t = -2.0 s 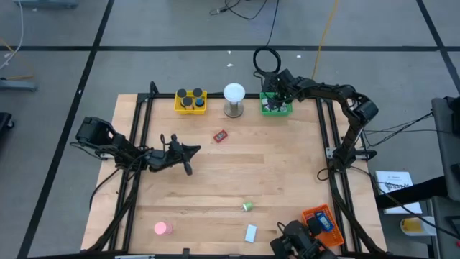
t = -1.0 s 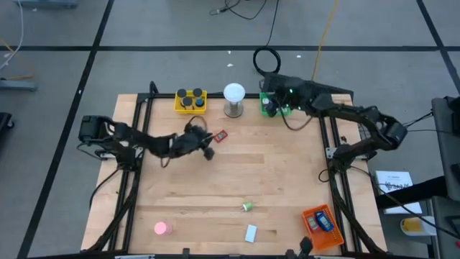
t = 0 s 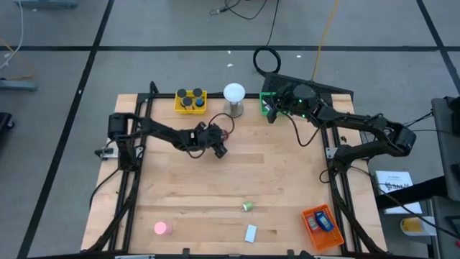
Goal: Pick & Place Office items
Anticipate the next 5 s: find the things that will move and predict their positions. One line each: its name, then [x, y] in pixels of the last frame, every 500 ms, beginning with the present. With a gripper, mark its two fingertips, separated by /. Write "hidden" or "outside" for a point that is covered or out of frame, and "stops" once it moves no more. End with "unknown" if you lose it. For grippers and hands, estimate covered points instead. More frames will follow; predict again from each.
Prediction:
small red box: [222, 136] [226, 147] stops
robot's left gripper: [217, 135]/[222, 142] [222, 145]/[225, 151] [221, 148]/[226, 156] [220, 153]/[222, 158] [216, 169]/[216, 169] stops
robot's right gripper: [262, 96]/[262, 96] [252, 109]/[252, 109] [250, 118]/[250, 118] [249, 148]/[249, 148] [252, 192]/[252, 187] [255, 232]/[249, 218] [253, 236]/[246, 223] [255, 239]/[247, 228] [254, 238]/[249, 229] [268, 216]/[271, 209] [272, 214]/[278, 205]

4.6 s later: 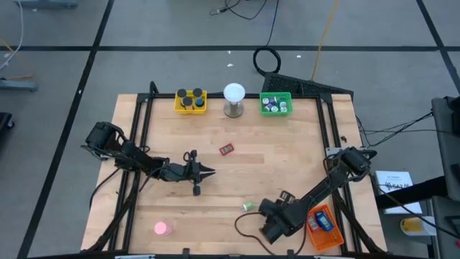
robot's right gripper: [272, 215]/[275, 208] [270, 213]/[275, 202] [268, 214]/[272, 205] [270, 214]/[275, 204] [273, 215]/[276, 209] [304, 220]/[310, 216] [314, 221]/[320, 218] [312, 220]/[319, 217] [312, 221]/[319, 217] [310, 222]/[320, 217] [304, 208]/[310, 203]

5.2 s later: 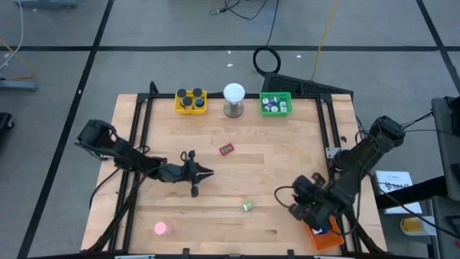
robot's left gripper: [214, 172]/[214, 174] [207, 178]/[207, 180] [199, 195]/[198, 197] [173, 220]/[173, 223] [159, 222]/[162, 234] [158, 215]/[165, 234] [162, 218]/[166, 228] [181, 159]/[185, 169] [190, 107]/[196, 114] [193, 94]/[200, 99] [195, 95]/[201, 101]
robot's right gripper: [295, 195]/[297, 192] [258, 193]/[258, 192] [248, 192]/[248, 191] [242, 187]/[242, 186] stops

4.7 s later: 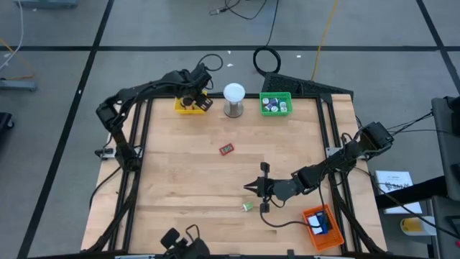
small red box: [226, 149] [226, 149] [226, 149] [226, 149] [226, 149] [226, 149] [226, 149] [226, 149] [227, 150] [234, 161] [245, 175]
robot's left gripper: [194, 95]/[200, 100] [195, 95]/[201, 101] [195, 95]/[202, 101] [195, 95]/[203, 102] [201, 99]/[205, 104] [208, 144]/[208, 145] [213, 155]/[213, 157] [219, 147]/[223, 155] [223, 147]/[228, 156] [231, 158]/[233, 164] [254, 183]/[254, 190]
robot's right gripper: [244, 187]/[244, 186] [244, 187]/[244, 186] [244, 190]/[244, 189] [244, 189]/[244, 189] [244, 189]/[244, 189] [243, 189]/[243, 188] [242, 189]/[242, 188] [242, 188]/[242, 188] [245, 187]/[245, 187] [246, 189]/[246, 188] [257, 187]/[257, 186]

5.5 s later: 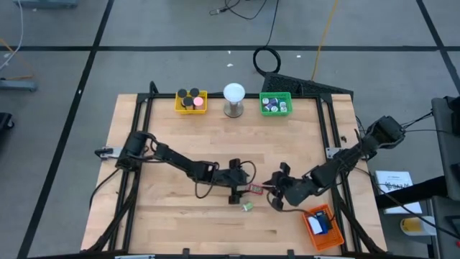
small red box: [256, 189] [256, 189] hidden hidden hidden hidden hidden hidden hidden [321, 233] [321, 233]
robot's left gripper: [249, 176]/[249, 191] [230, 180]/[229, 186] [224, 179]/[223, 185] stops
robot's right gripper: [262, 187]/[263, 185] [258, 190]/[260, 182] [254, 194]/[257, 183] [255, 193]/[257, 186] [271, 199]/[272, 193] [312, 226]/[313, 218] [333, 237]/[334, 229] [335, 241]/[336, 230] [320, 237]/[320, 234] [268, 212]/[268, 210] [251, 211]/[249, 199]

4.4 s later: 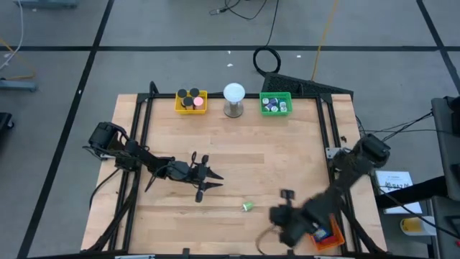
green thread spool: [247, 206] [247, 206] [228, 216] [208, 226] [193, 234] [193, 233] [193, 232] hidden [184, 232] hidden hidden
robot's left gripper: [223, 179]/[223, 185] [224, 179]/[223, 184] [224, 177]/[224, 182] [226, 176]/[226, 184] [223, 189]/[220, 201] [187, 217]/[186, 225] [183, 229]/[182, 245] [182, 227]/[183, 242] [181, 224]/[183, 237] [182, 224]/[185, 237] [182, 224]/[185, 234]
robot's right gripper: [277, 216]/[277, 215] [251, 208]/[250, 197] [250, 210]/[248, 201] [244, 190]/[244, 187] [245, 183]/[245, 182] stops

